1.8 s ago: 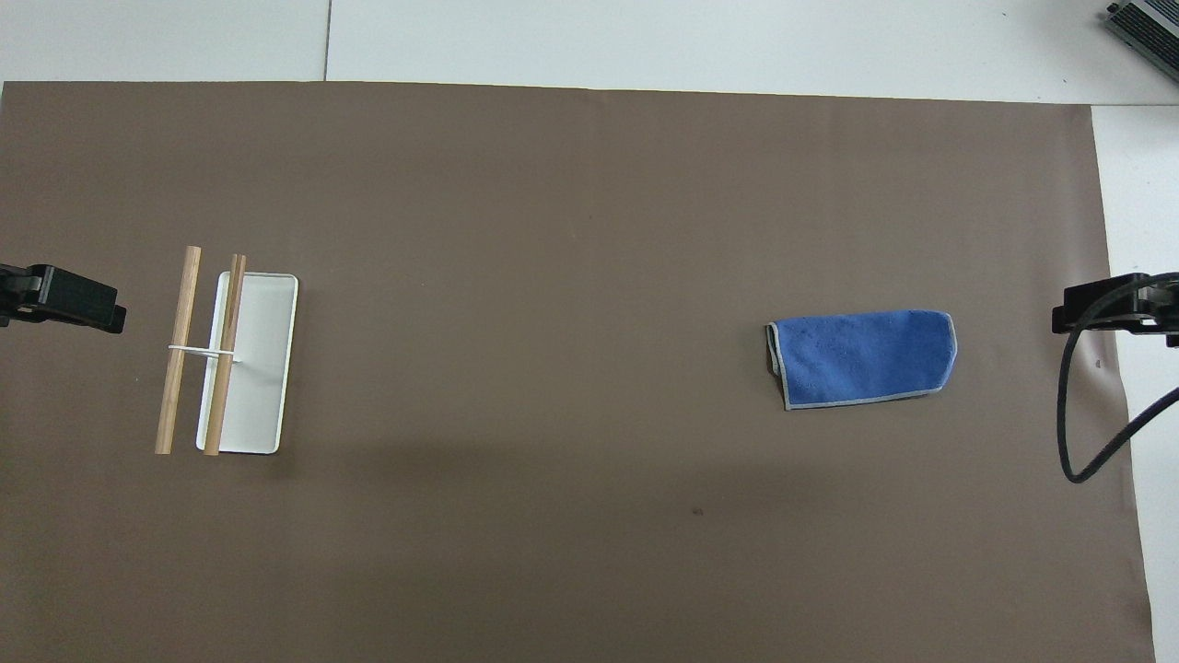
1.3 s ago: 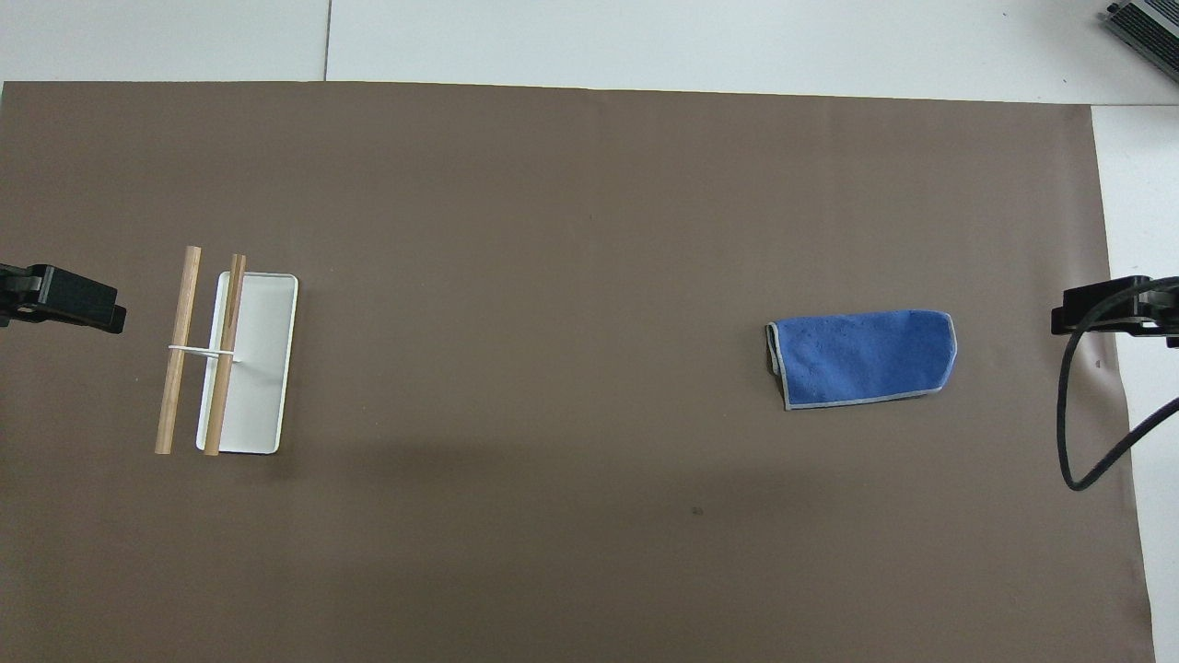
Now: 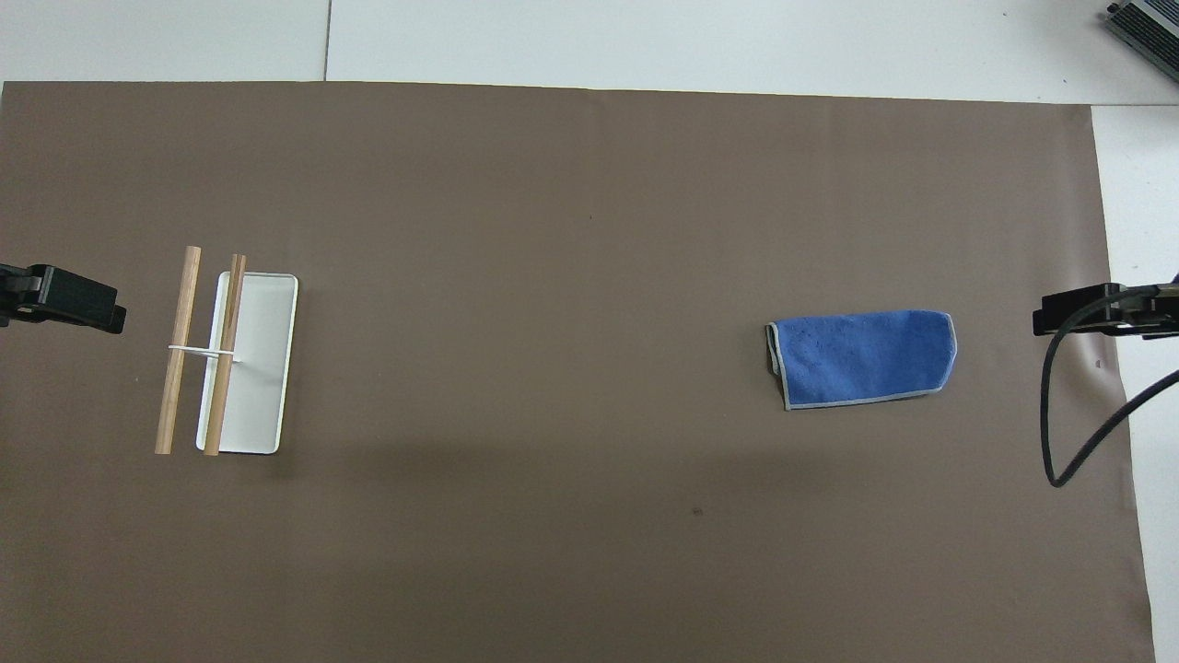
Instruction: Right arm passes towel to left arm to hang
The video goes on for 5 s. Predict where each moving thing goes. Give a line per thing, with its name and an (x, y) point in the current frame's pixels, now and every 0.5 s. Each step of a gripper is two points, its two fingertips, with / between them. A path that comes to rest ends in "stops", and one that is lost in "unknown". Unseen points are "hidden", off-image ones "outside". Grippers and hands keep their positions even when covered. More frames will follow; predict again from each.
blue towel: (862, 357) (862, 357) (862, 357) (862, 357) (862, 357) (862, 357) (862, 357) (855, 358) (844, 355) (835, 346) (747, 334)
robot's left gripper: (111, 318)/(3, 313) (111, 318)/(3, 313) (111, 318)/(3, 313) (111, 318)/(3, 313) (111, 318)/(3, 313) (111, 318)/(3, 313) (111, 318)/(3, 313) (111, 318)/(3, 313) (111, 318)/(3, 313) (124, 322)/(17, 314) (170, 312)/(68, 320)
robot's right gripper: (1109, 313)/(1014, 311) (1051, 294)/(974, 298) (991, 302)/(928, 307) (964, 320)/(905, 325) (940, 316)/(881, 326) (948, 315)/(890, 327) (937, 320)/(895, 328) (901, 326)/(900, 326) (883, 303)/(881, 303) (852, 284)/(850, 284) (763, 289)/(761, 288)

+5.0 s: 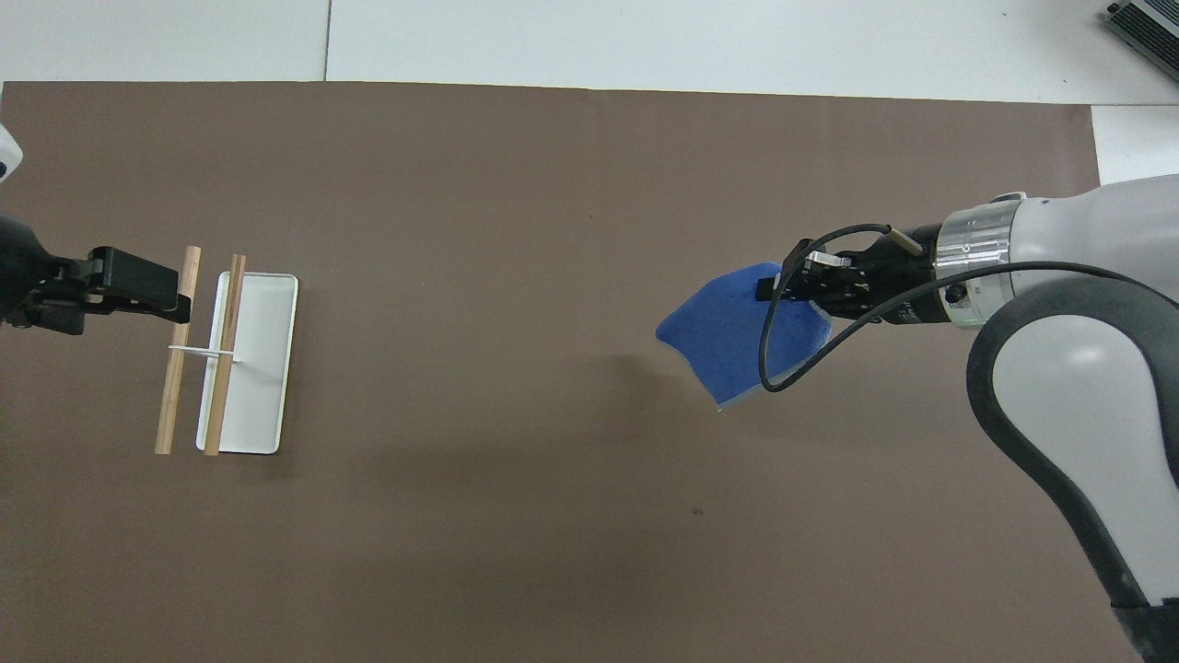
blue towel: (744, 333) (682, 351) (630, 382) (622, 407) (652, 403) (666, 389) (666, 380) (669, 379) (669, 379) (665, 370) (617, 362)
robot's left gripper: (174, 311)/(72, 320) (350, 238)/(273, 295) (466, 244)/(404, 310) (531, 267)/(484, 341) (549, 333)/(511, 409) (582, 339)/(551, 419) (606, 345)/(578, 428) (632, 355)/(613, 426) (618, 378)/(617, 381) (605, 374)/(605, 376) (578, 360)/(578, 362)
robot's right gripper: (760, 289)/(758, 288) (673, 332)/(672, 331) (620, 356)/(618, 355) (609, 385)/(608, 383) (651, 389)/(651, 388) (655, 360)/(655, 359) (657, 350)/(658, 349) (658, 347)/(658, 346) (658, 346)/(659, 345) (662, 335)/(662, 334) (668, 329)/(670, 292)

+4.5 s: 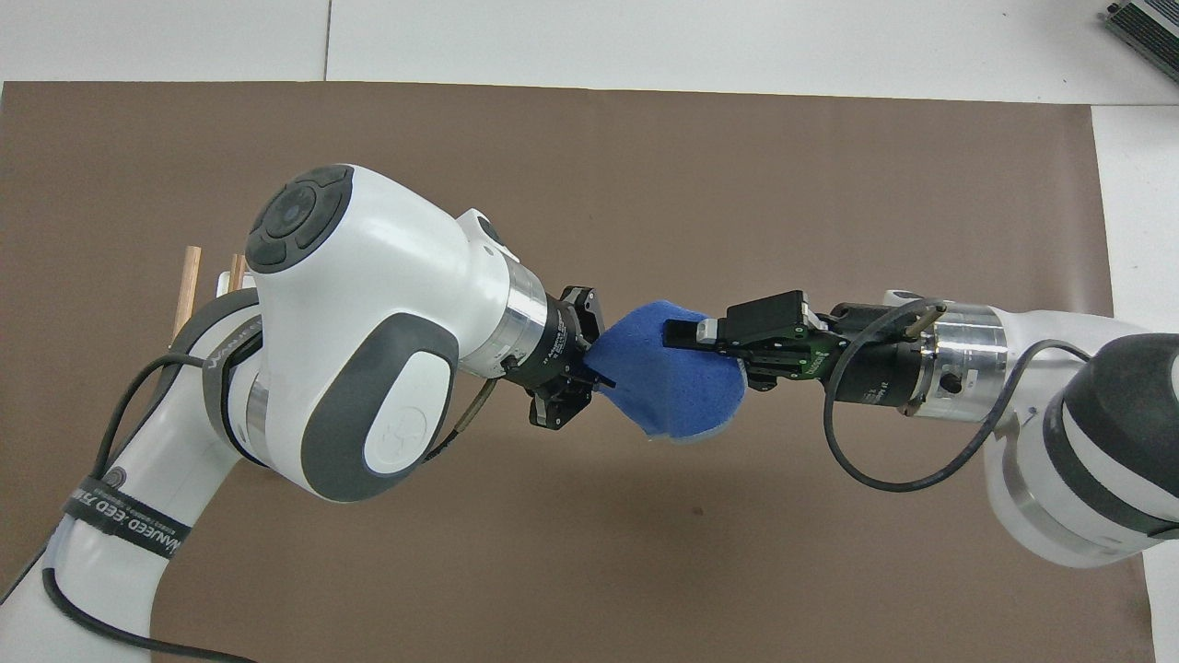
blue towel: (665, 370) (616, 361) (564, 350) (500, 330) (428, 334) (393, 329) (279, 300) (207, 290) (189, 299) (201, 312) (209, 321)
robot's left gripper: (605, 374)/(604, 376) (577, 360)/(576, 362) (531, 346)/(530, 348) (464, 320)/(463, 322) (380, 318)/(379, 320) (310, 284)/(310, 285) (210, 264)/(210, 265) (148, 261)/(148, 263) (115, 269)/(115, 271) (132, 293)/(133, 295) (144, 317)/(146, 318)
robot's right gripper: (662, 335)/(662, 333) (670, 330)/(671, 292) (789, 321)/(762, 291) (897, 311)/(837, 301) (993, 305)/(915, 302) (1101, 309)/(1007, 301) outside/(1115, 315) outside/(1128, 327) outside/(1115, 324) stops

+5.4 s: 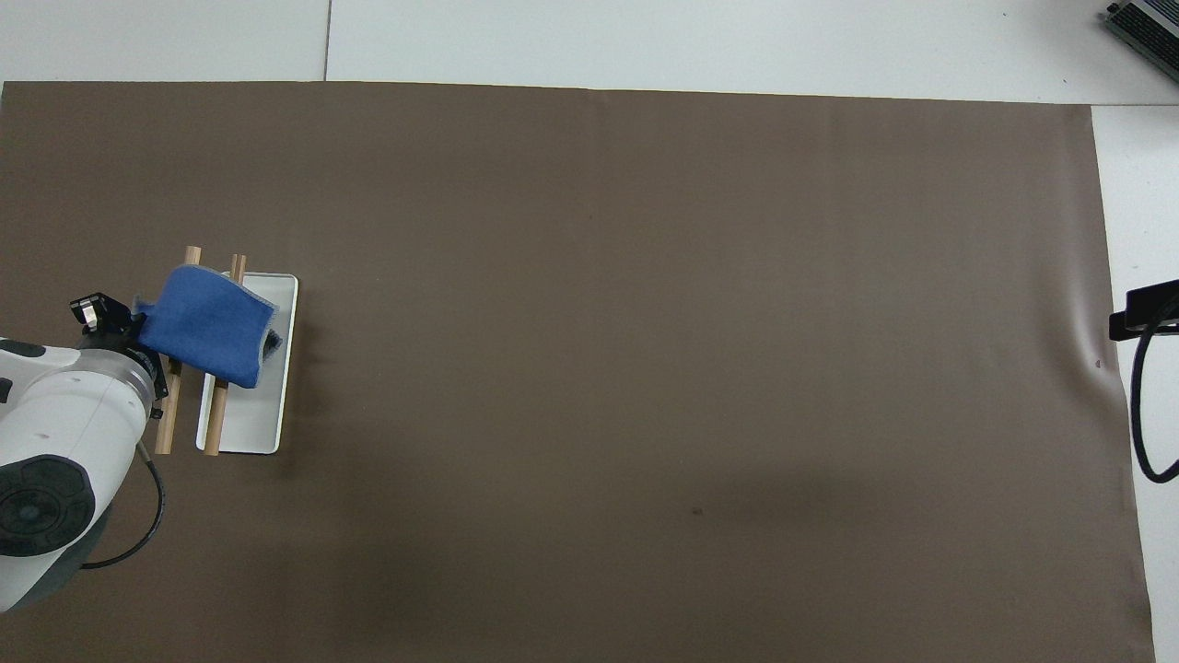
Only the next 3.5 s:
blue towel: (210, 326) (217, 319) (230, 309) stops
robot's left gripper: (133, 318)/(134, 320) (98, 296)/(139, 347) (116, 249)/(172, 322) (148, 243)/(190, 325) (207, 231)/(183, 318) (235, 245)/(150, 290) (186, 290)/(83, 288) (132, 306)/(24, 291)
robot's right gripper: outside/(1113, 326) outside/(1110, 323) outside/(1107, 322) outside/(1103, 320) outside/(1094, 332) outside/(1090, 334) outside/(1073, 329) outside/(1073, 329)

